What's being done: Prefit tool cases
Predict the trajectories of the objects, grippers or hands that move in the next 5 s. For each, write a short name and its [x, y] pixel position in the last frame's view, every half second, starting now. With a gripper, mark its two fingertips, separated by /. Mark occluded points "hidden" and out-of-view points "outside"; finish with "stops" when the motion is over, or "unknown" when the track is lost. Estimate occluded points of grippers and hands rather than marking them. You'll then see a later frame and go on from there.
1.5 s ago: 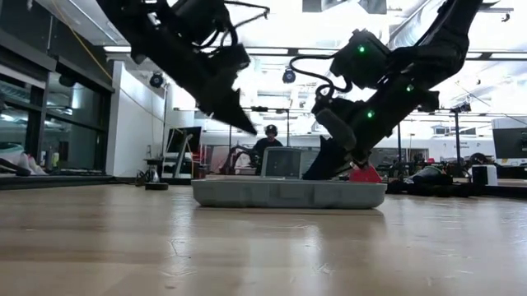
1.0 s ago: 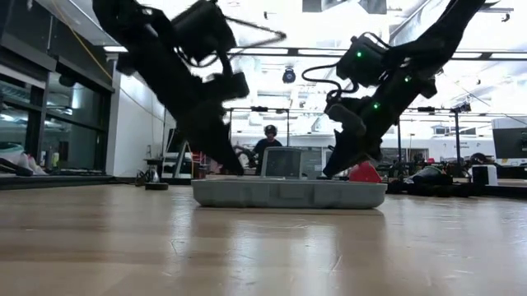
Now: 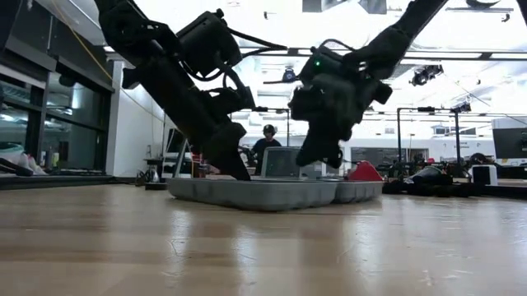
gray plastic tool case: [276, 193] [277, 194] [277, 194] [278, 195] [280, 195] [282, 195] [294, 194] [306, 194] [314, 195] stops
red and black pliers: hidden hidden hidden hidden hidden [296, 179] [292, 172] [301, 173] stops
robot's left gripper: [246, 182]/[246, 182] [252, 176]/[252, 176] [272, 166]/[272, 166] [274, 200]/[274, 200] [278, 196]/[278, 196] [277, 194]/[277, 194] [281, 191]/[281, 191] [286, 202]/[286, 202] [296, 193]/[296, 193] [290, 152]/[290, 153] [286, 147]/[279, 165]
robot's right gripper: [301, 163]/[301, 163] [319, 182]/[319, 182] [353, 198]/[353, 198] [350, 197]/[350, 197] [347, 192]/[347, 192] [333, 180]/[333, 180] [297, 133]/[297, 133] [299, 142]/[299, 142] [308, 155]/[308, 155] [333, 167]/[333, 167] [324, 177]/[324, 177]

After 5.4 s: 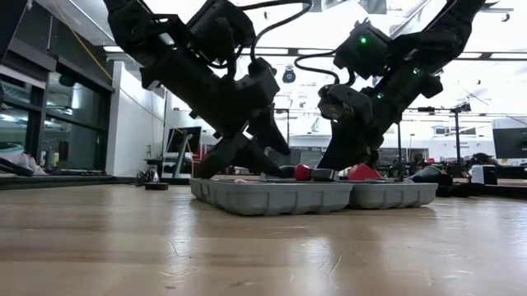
red and black pliers: [306, 173] [307, 173] [320, 169] [322, 173] [313, 170] [307, 159] [254, 154] [194, 169] [175, 182] stops
robot's left gripper: [288, 158]/[280, 176] [293, 165]/[283, 184] [290, 168]/[282, 185] [294, 165]/[287, 182] [291, 170]/[284, 186] [287, 170]/[285, 175] [229, 149]/[228, 154] [173, 173]/[174, 177] [169, 157]/[171, 170] [182, 116]/[189, 123] [218, 158]/[222, 164]
robot's right gripper: [319, 174]/[319, 174] [311, 165]/[311, 165] [325, 171]/[325, 171] [335, 179]/[335, 179] [311, 183]/[311, 183] [301, 173]/[301, 173] [312, 185]/[312, 185] [315, 187]/[315, 187] [313, 174]/[313, 174] [334, 143]/[334, 143] [380, 142]/[380, 142]

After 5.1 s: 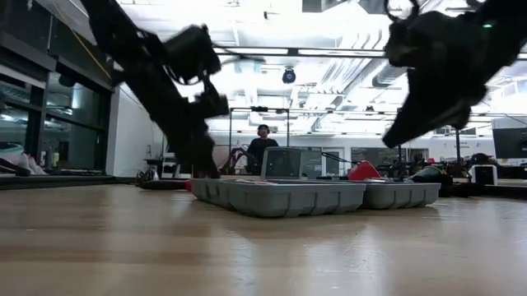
gray plastic tool case: [315, 197] [305, 197] [259, 198] [271, 193] [274, 183] [297, 185] [308, 198] [316, 198] [305, 194] [300, 193] [300, 192]
red-handled hammer: [265, 183] [263, 183] [251, 182] [264, 180] [268, 180] [284, 176] hidden hidden hidden hidden hidden
robot's left gripper: [218, 173]/[221, 179] [221, 198]/[221, 199] [195, 205]/[195, 205] [192, 197]/[192, 197] [200, 193]/[200, 193] [220, 185]/[220, 185] [215, 189]/[215, 189] [230, 177]/[230, 177] [234, 179]/[234, 179] [239, 167]/[239, 167] [250, 158]/[250, 158]
robot's right gripper: [389, 143]/[389, 143] [407, 211]/[407, 211] [365, 203]/[365, 203] [333, 192]/[333, 192] [341, 174]/[341, 174] [373, 165]/[373, 165] [389, 165]/[389, 165] [398, 197]/[398, 197] [363, 192]/[363, 192] [362, 176]/[362, 176] [363, 173]/[363, 173]

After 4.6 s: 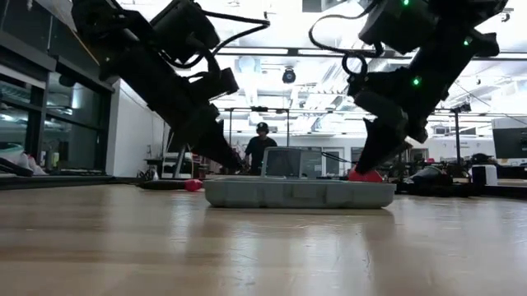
gray plastic tool case: [300, 192] [300, 192] [300, 192] [285, 193] [267, 193] [266, 193] [270, 193] [272, 191] [276, 188] stops
red-handled hammer: hidden hidden hidden hidden [258, 178] [262, 179] [266, 179] stops
robot's left gripper: [242, 166]/[242, 166] [253, 155]/[253, 155] [256, 153]/[255, 153] [259, 148]/[260, 148] [231, 174]/[224, 181] [230, 181]/[220, 199] [239, 202]/[236, 214] [243, 192]/[243, 197] [244, 126]/[244, 127] [233, 130]/[233, 131] [250, 163]/[250, 174]
robot's right gripper: [360, 171]/[360, 171] [358, 171]/[358, 171] [355, 170]/[355, 170] [352, 192]/[352, 192] [345, 201]/[345, 201] [343, 201]/[343, 201] [348, 201]/[348, 201] [346, 182]/[346, 182] [345, 133]/[345, 133] [349, 137]/[349, 137] [352, 138]/[352, 138]

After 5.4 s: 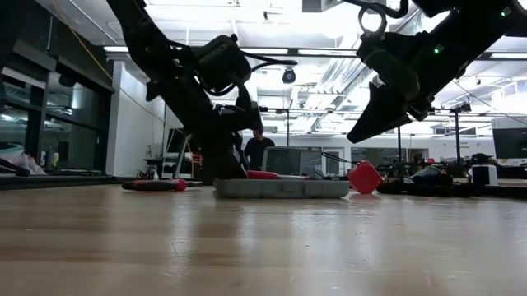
gray plastic tool case: [281, 187] [278, 187] [277, 187] [277, 187] [277, 187] [277, 187] [277, 187] [276, 188] [271, 190] [263, 190] [259, 190]
red-handled hammer: [269, 175] [261, 165] [225, 125] [126, 143] [79, 176] [72, 183] stops
red-handled screwdriver: hidden hidden hidden hidden hidden hidden hidden hidden [258, 173] [249, 175] [245, 173]
robot's left gripper: [248, 182]/[249, 191] [246, 180]/[246, 182] [217, 125]/[217, 127] [98, 143]/[99, 145] [55, 158]/[60, 168] [88, 165]/[96, 171] [211, 131]/[218, 130] [233, 182]/[239, 182] [238, 188]/[243, 187] [238, 144]/[240, 141] [218, 178]/[215, 178]
robot's right gripper: [352, 138]/[352, 138] [353, 139]/[353, 139] [356, 141]/[356, 141] [357, 158]/[358, 158] [358, 162]/[358, 162] [356, 161]/[356, 161] [314, 145]/[314, 145] [315, 185]/[315, 185] [321, 191]/[321, 191] [313, 203]/[313, 203] [307, 202]/[308, 202]

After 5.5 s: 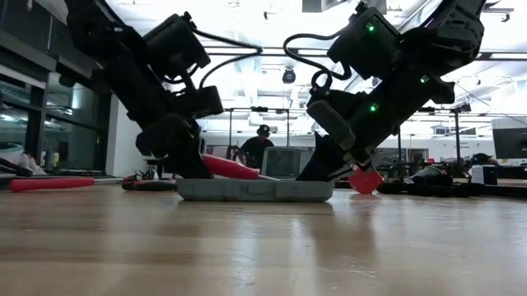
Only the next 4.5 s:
gray plastic tool case: [255, 190] [252, 190] [249, 190] [249, 190] [246, 190] [240, 190] [240, 190] [241, 190] [245, 190] [250, 189]
red-handled screwdriver: [242, 171] [243, 159] [245, 146] [237, 166] [226, 175] [217, 175] [218, 174] [218, 173] [197, 158] [171, 141]
robot's left gripper: [215, 192]/[215, 193] [218, 159]/[218, 159] [227, 151]/[226, 151] [229, 173]/[225, 175] [230, 171]/[229, 171] [229, 159]/[224, 161] [207, 171]/[198, 177] [203, 189]/[200, 190] [207, 171]/[205, 173] [156, 136]/[156, 138]
robot's right gripper: [308, 203]/[308, 203] [307, 202]/[307, 202] [302, 198]/[302, 198] [301, 197]/[301, 197] [301, 196]/[301, 196] [297, 209]/[297, 209] [294, 208]/[294, 208] [294, 208]/[294, 208] [294, 193]/[294, 193] [300, 186]/[300, 186]

